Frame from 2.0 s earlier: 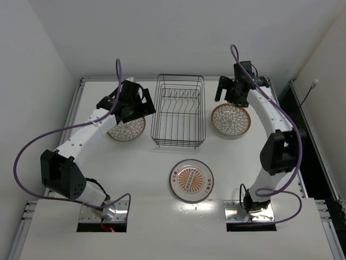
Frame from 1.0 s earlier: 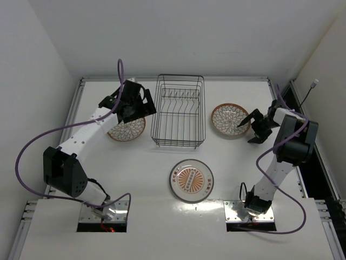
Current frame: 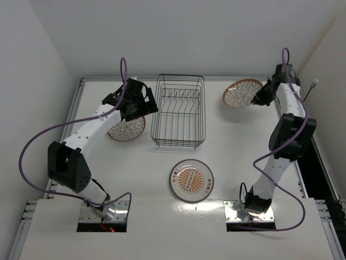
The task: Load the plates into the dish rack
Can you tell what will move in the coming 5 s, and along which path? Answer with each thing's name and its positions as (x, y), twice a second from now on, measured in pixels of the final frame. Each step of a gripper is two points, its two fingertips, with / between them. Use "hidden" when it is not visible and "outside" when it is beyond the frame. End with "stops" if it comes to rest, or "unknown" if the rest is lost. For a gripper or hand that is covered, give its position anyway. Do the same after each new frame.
floral plate with brown rim: (243, 93) (210, 80) (207, 86) (201, 89) (201, 82) (199, 77) (193, 85) (194, 89) (198, 88) (202, 84) (203, 83)
robot's left gripper: (138, 116)/(156, 110) (137, 118)/(155, 111) (135, 121)/(153, 114) (135, 123)/(153, 116) (137, 124)/(155, 116) (139, 128)/(157, 122) (142, 131)/(161, 126) (140, 130)/(159, 125) (140, 132)/(158, 127) stops
robot's right gripper: (252, 101)/(252, 101) (225, 85)/(226, 85) (220, 90)/(221, 90) (213, 88)/(213, 89) (216, 82)/(216, 82) (208, 68)/(208, 68) (202, 77)/(202, 76) (200, 89)/(200, 89) (205, 87)/(205, 87) (209, 82)/(209, 82) (211, 79)/(212, 79)

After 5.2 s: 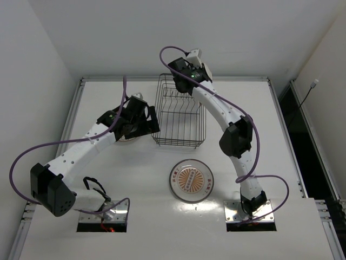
floral plate with brown rim: (203, 83) (201, 87) (199, 89) (197, 93) stops
robot's left gripper: (140, 134)/(159, 129) (140, 134)/(158, 130) (139, 134)/(158, 129) (139, 134)/(158, 129) (138, 133)/(157, 129) (132, 123)/(152, 119) (132, 123)/(151, 119) (138, 126)/(157, 121) (133, 128)/(152, 123) stops
robot's right gripper: (210, 80)/(211, 80) (205, 85)/(206, 84) (203, 88)/(204, 88) (194, 99)/(198, 99) (186, 99)/(198, 99) (191, 74)/(209, 77) (205, 142)/(220, 148) (204, 173)/(216, 182) (203, 180)/(215, 190) (201, 184)/(207, 191) (207, 183)/(207, 183)

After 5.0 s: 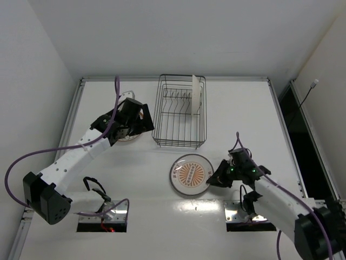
plate with orange sunburst pattern: (192, 174) (207, 140) (206, 88) (187, 76) (180, 67) (176, 70) (175, 81) (177, 88) (183, 85) (183, 80) (180, 79)
robot's left gripper: (132, 130)/(151, 125) (132, 130)/(151, 125) (135, 141)/(154, 135) (145, 143)/(159, 140) (153, 153)/(165, 152) (146, 155)/(158, 156) (132, 155)/(146, 155) (115, 146)/(129, 144) stops
robot's right gripper: (207, 183)/(207, 183) (225, 155)/(225, 155) (222, 94)/(222, 94) (196, 78)/(196, 78) (188, 74)/(188, 74) (174, 76)/(174, 76) (173, 80)/(173, 80) (177, 94)/(177, 94) (184, 87)/(184, 87) (183, 82)/(183, 82) (180, 83)/(180, 83)

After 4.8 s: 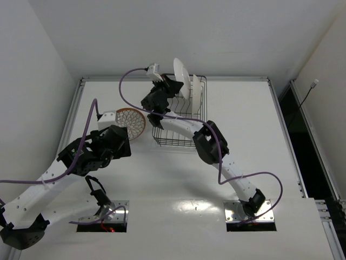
plate with orange sunburst pattern: (182, 79) (179, 82) (179, 87) (182, 93) (188, 95) (188, 95) hidden (188, 95) stops
robot's left gripper: (113, 148)/(128, 146) (112, 148)/(127, 147) (112, 149)/(127, 148) (112, 150)/(127, 148) (112, 150)/(127, 149) (116, 136)/(138, 135) (123, 124)/(143, 120) (127, 117)/(146, 112) (125, 116)/(144, 112) (119, 117)/(138, 114) (131, 118)/(148, 116)
robot's right gripper: (182, 82)/(182, 82) (179, 84)/(179, 84) (179, 92)/(179, 92) (178, 95)/(179, 95) (175, 94)/(183, 93) (195, 64)/(214, 66) (224, 45)/(252, 52) (235, 39)/(272, 47) (233, 51)/(264, 41) (221, 120)/(241, 108) (217, 119)/(239, 107)

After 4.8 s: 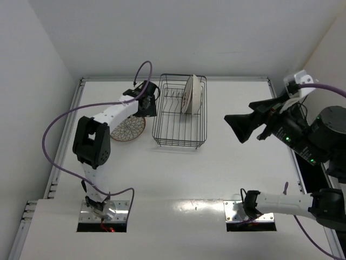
floral plate with brown rim: (126, 125) (126, 125) (122, 126) (118, 127) (117, 127) (123, 124) (129, 103) (141, 75) (166, 67) (177, 78) (176, 89)
robot's left gripper: (131, 117)/(149, 116) (133, 124)/(149, 123) (136, 125)/(143, 125) (134, 125)/(136, 125) (135, 119)/(136, 119) (136, 115)/(136, 115) (137, 95)/(137, 95) (140, 63)/(140, 63) (164, 50)/(164, 50) (173, 63)/(173, 63) (173, 75)/(173, 75)
robot's right gripper: (225, 116)/(246, 105) (214, 120)/(237, 108) (208, 119)/(232, 107) (198, 118)/(221, 105) (193, 111)/(215, 98) (184, 106)/(205, 94) (193, 102)/(215, 91) (203, 102)/(225, 93) (210, 105)/(233, 96) (213, 105)/(237, 96) (213, 105)/(236, 96)

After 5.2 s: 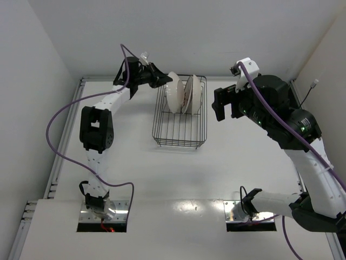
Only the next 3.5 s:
robot's left gripper: (172, 79)/(172, 79) (177, 77)/(177, 77) (180, 80)/(180, 80) (182, 83)/(182, 83) (182, 83)/(191, 79) (180, 85)/(189, 81) (166, 91)/(176, 88) (137, 87)/(150, 84)
robot's right gripper: (213, 105)/(237, 96) (214, 106)/(237, 97) (214, 106)/(237, 97) (214, 107)/(237, 98) (214, 106)/(237, 97) (218, 102)/(242, 95) (219, 102)/(244, 97) (230, 113)/(255, 108)

